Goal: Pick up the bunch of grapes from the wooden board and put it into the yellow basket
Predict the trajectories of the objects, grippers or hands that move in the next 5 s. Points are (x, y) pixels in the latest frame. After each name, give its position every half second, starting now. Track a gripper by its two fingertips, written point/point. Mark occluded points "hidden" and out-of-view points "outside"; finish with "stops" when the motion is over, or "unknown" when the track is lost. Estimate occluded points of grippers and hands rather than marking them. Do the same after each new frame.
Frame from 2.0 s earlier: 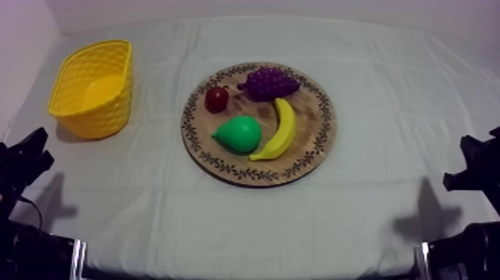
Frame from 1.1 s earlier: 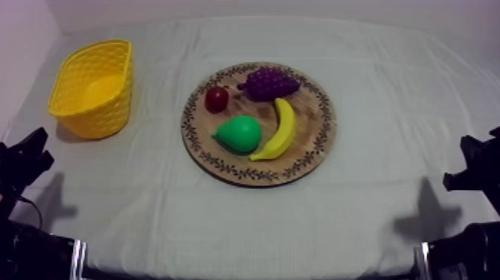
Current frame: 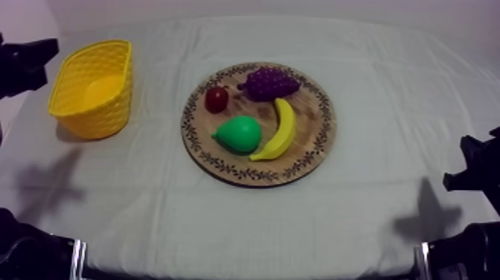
robot's left gripper: (57, 51)/(57, 51) (103, 32)/(103, 32) outside outside (197, 5)/(197, 5) (220, 18)/(220, 18) (201, 16)/(221, 46) (194, 23)/(223, 65) (209, 36)/(237, 77) (236, 47)/(260, 87) (249, 55)/(269, 93)

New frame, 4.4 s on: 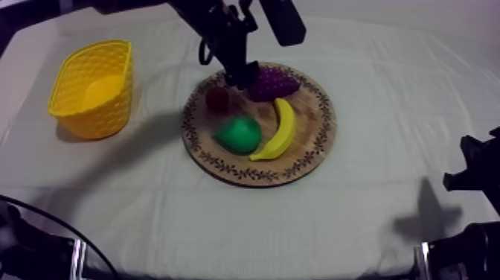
purple bunch of grapes: (270, 84) (270, 84) (270, 84) (270, 84) (270, 84) (270, 84) (269, 84) (264, 79) (250, 66) (220, 53) (191, 41)
robot's left gripper: (232, 45)/(257, 85) (248, 53)/(269, 92) (251, 58)/(271, 95) (250, 66)/(270, 100) (255, 69)/(275, 102) (255, 72)/(275, 104) (253, 74)/(273, 103) (251, 76)/(267, 95) (235, 63)/(254, 83) (215, 62)/(242, 84) (171, 51)/(207, 60)

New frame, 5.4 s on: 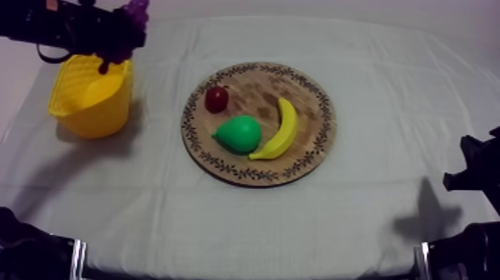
purple bunch of grapes: (125, 33) (70, 32) (73, 40) (78, 51) (84, 61) (89, 68) (94, 73) (103, 83) (109, 89) stops
robot's left gripper: (109, 47)/(142, 46) (58, 46)/(88, 36) (63, 53)/(92, 44) (72, 63)/(100, 55) (78, 70)/(106, 66) (83, 77)/(110, 74) (79, 77)/(117, 72) (71, 75)/(111, 69) (61, 70)/(86, 66) (48, 93)/(49, 93) (45, 134)/(45, 134)

